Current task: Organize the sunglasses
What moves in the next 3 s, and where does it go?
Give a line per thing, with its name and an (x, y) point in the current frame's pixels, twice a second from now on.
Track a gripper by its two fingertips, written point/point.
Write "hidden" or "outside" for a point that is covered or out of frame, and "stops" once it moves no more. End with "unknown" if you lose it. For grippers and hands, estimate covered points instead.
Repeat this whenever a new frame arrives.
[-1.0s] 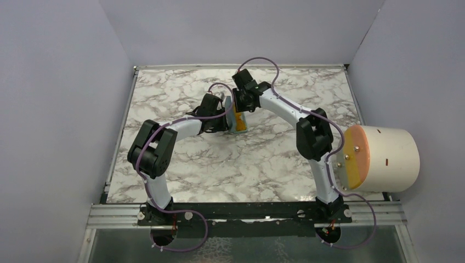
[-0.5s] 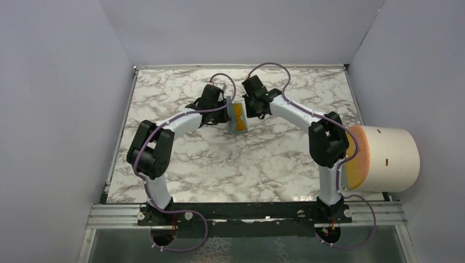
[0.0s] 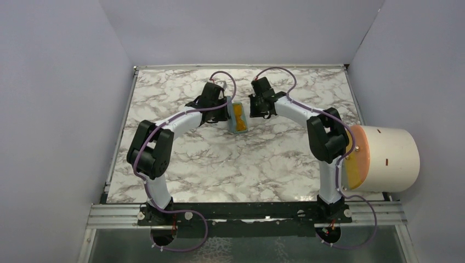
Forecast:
robot's left gripper: (227, 118)/(229, 118) (227, 118)/(229, 118) (229, 117)/(231, 117) (237, 121)/(239, 121) (233, 112)/(236, 112) (219, 111)/(228, 112) (206, 113)/(226, 115)
robot's right gripper: (251, 116)/(252, 116) (246, 119)/(246, 119) (245, 119)/(246, 119) (244, 120)/(244, 120) (247, 115)/(249, 116) (254, 106)/(263, 107) (264, 104)/(279, 104)

